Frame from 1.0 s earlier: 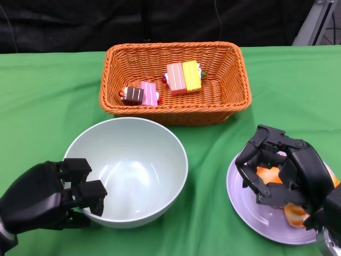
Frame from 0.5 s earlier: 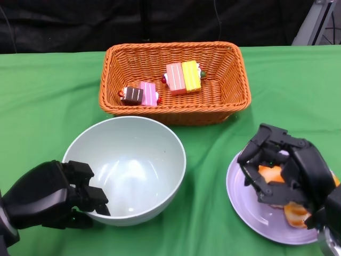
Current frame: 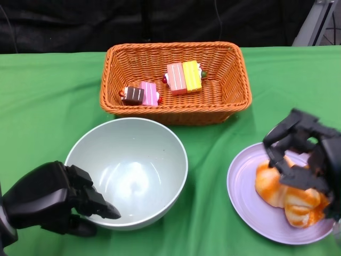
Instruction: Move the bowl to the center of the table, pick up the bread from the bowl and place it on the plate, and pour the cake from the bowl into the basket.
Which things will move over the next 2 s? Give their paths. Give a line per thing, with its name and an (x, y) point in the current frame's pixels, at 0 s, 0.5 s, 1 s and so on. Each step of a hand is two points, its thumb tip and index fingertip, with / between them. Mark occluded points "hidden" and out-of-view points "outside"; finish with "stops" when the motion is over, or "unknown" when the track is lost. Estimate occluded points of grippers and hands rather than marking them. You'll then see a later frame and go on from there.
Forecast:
left robot hand: (93, 231)/(118, 216) (91, 238)/(129, 197) (78, 221)/(117, 159) (58, 125)/(62, 81) (51, 125)/(54, 109)
right robot hand: (266, 145)/(265, 141) (282, 131)/(279, 127) (296, 122)/(291, 116) (309, 116)/(304, 110) (318, 116)/(313, 110)

